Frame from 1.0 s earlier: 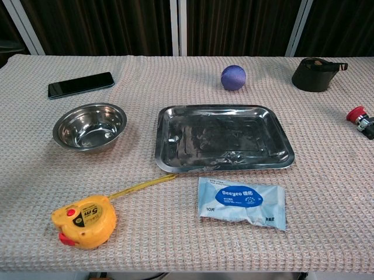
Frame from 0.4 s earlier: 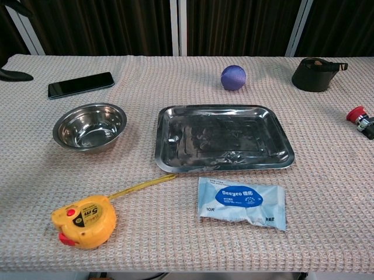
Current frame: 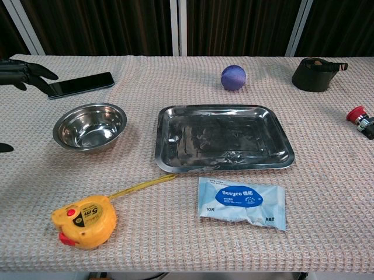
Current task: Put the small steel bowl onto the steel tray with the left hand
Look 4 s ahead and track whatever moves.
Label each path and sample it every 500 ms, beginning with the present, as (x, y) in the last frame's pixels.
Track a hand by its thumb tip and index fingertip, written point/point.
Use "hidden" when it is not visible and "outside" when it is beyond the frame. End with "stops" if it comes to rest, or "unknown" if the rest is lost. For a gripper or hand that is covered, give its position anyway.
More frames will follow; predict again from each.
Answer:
small steel bowl: (90, 128) (90, 128) (91, 127) (94, 118) (106, 102) (185, 113) (212, 121) (220, 125) (221, 125)
left robot hand: (12, 149)/(54, 94) (51, 162)/(82, 124) (68, 154)/(78, 137) (72, 144)/(71, 137) (78, 132)/(81, 124) (152, 132)/(156, 125) (178, 131)/(182, 127) (186, 132)/(205, 124) (129, 96)/(153, 78)

